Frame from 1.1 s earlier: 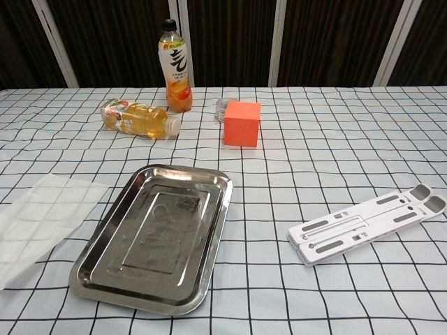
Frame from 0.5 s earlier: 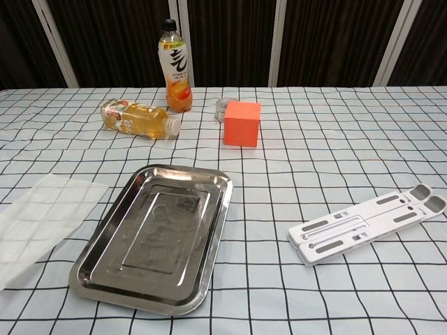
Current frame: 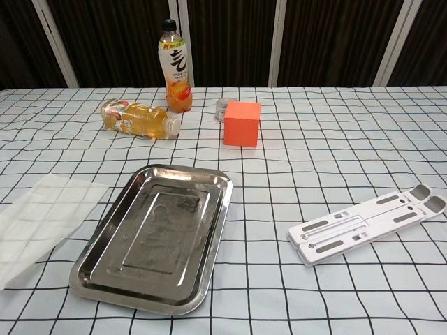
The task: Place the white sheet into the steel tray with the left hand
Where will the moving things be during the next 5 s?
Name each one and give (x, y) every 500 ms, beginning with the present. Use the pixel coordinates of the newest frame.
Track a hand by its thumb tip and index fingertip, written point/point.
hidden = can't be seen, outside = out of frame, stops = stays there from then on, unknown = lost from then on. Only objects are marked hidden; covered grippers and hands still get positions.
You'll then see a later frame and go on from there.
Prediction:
white paper sheet: (36, 222) (36, 222) (36, 222) (38, 221) (44, 217) (59, 194) (122, 123) (161, 171) (167, 208) (162, 234) (156, 231)
left robot hand: outside outside outside outside outside outside (85, 57)/(88, 52) (110, 151)/(114, 149) (107, 218)/(112, 217) (102, 248)/(106, 248) (90, 248)/(107, 237)

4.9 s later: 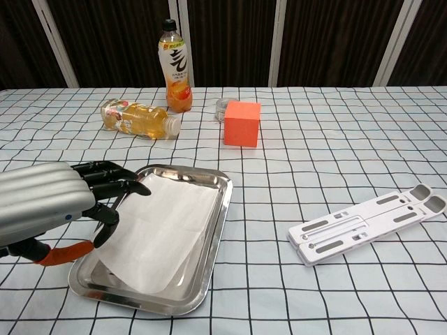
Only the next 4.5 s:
left robot hand: (92, 245)/(96, 245) (83, 260)/(148, 204) (73, 253)/(141, 192) (85, 258)/(150, 233) (89, 276)/(153, 254) (94, 280)/(155, 259) (98, 282)/(158, 261) (102, 278)/(161, 257) (82, 252)/(143, 213) (8, 206)/(73, 111)

